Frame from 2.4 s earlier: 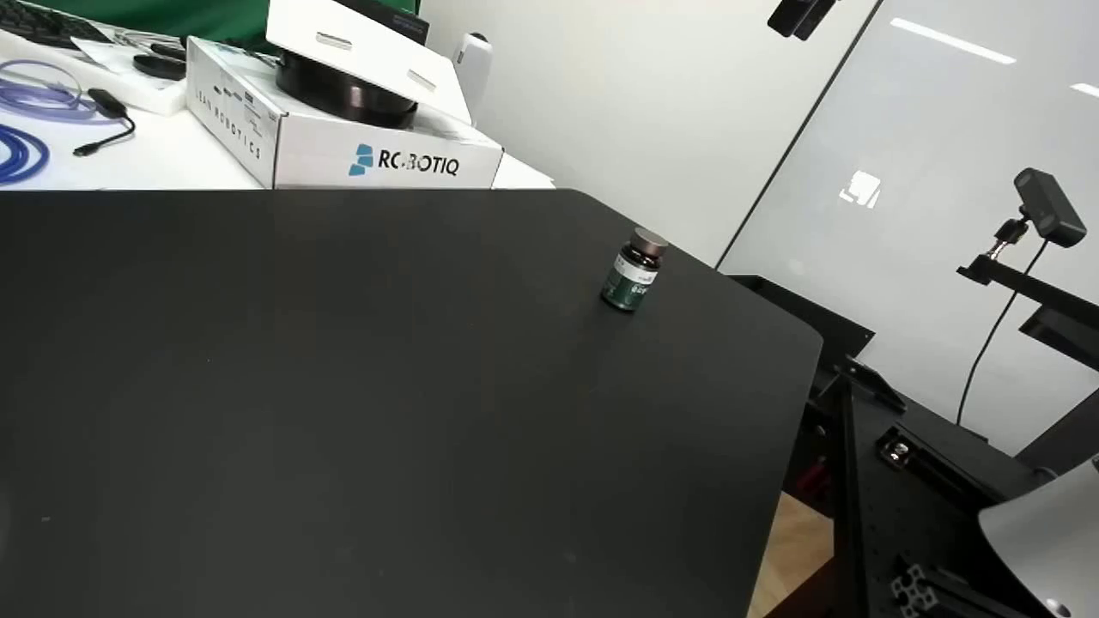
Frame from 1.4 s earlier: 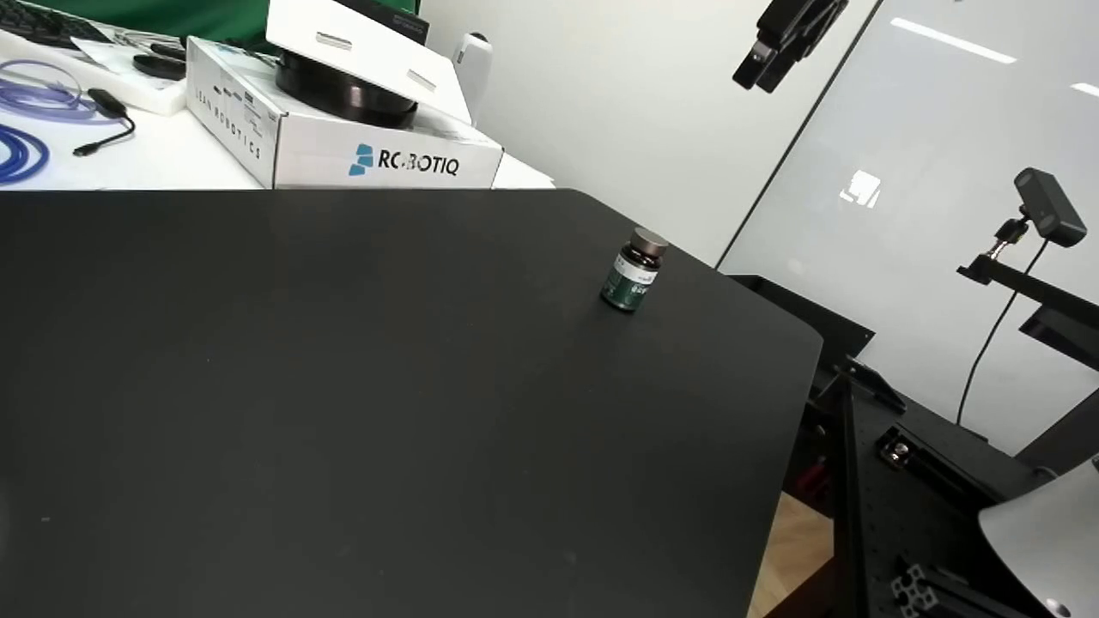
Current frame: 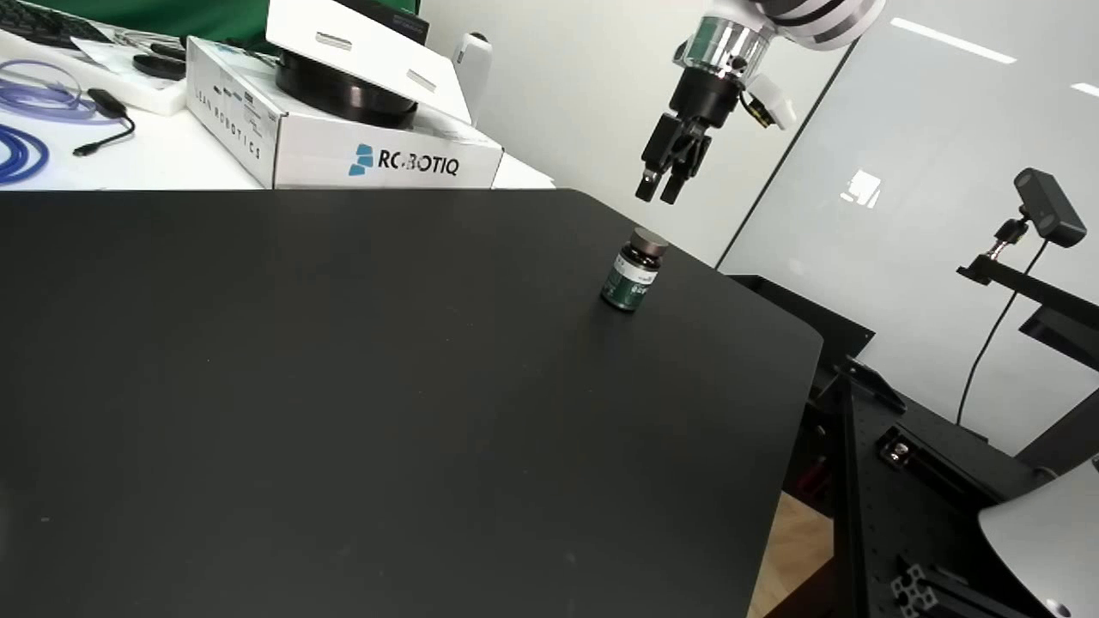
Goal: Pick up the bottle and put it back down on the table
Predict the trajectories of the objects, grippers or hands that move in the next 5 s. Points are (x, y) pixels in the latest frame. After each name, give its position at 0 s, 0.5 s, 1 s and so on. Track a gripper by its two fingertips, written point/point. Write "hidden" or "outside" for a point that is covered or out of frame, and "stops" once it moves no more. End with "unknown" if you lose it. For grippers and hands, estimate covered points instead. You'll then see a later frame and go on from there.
dark bottle with green label: (634, 270) (634, 270) (634, 270) (634, 270) (634, 270) (634, 270) (634, 269) (628, 261) (608, 232) (580, 200) (599, 212)
gripper: (665, 200)/(643, 199) (661, 215)/(639, 215) (666, 223)/(644, 226) (662, 231)/(640, 236) (661, 230)/(640, 236) (663, 233)/(642, 239) (661, 239)/(644, 245) (654, 240)/(640, 244) (633, 203)/(619, 207) (606, 163)/(597, 172) (608, 165)/(605, 181)

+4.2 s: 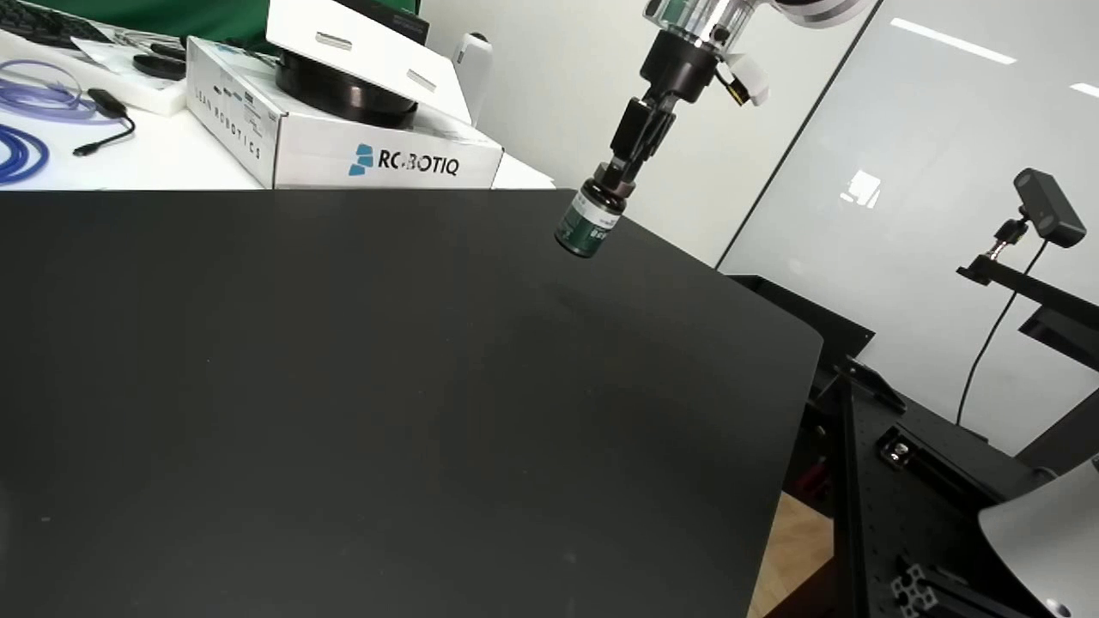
dark bottle with green label: (594, 211) (574, 196) (615, 223) (668, 251) (686, 262) (686, 263) (683, 268) (679, 276) (676, 285) (675, 299) (674, 312)
gripper: (621, 182)/(609, 185) (596, 157)/(589, 169) (634, 180)/(636, 199) (692, 208)/(704, 230) (706, 215)/(719, 236) (706, 215)/(719, 236) (690, 211)/(716, 238) (676, 214)/(720, 243) (673, 226)/(728, 252) (673, 228)/(728, 253) (667, 244)/(721, 270)

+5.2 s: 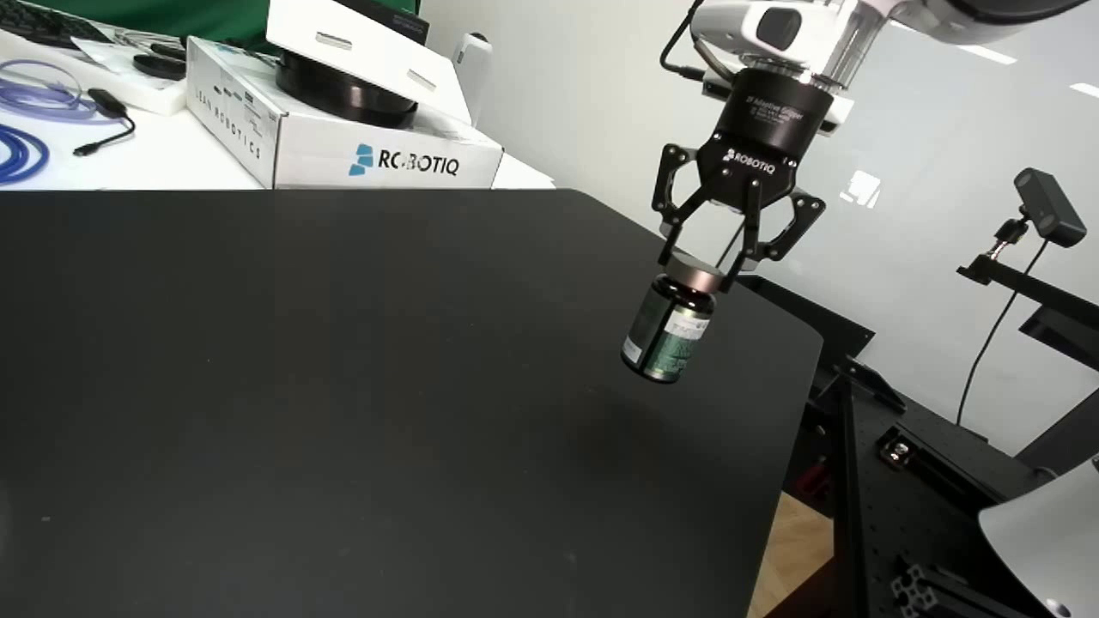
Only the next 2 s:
dark bottle with green label: (673, 318) (657, 333) (641, 341) stops
gripper: (665, 263)/(718, 288) (649, 281)/(697, 306) (635, 293)/(680, 319) (627, 286)/(681, 320) (641, 245)/(717, 290)

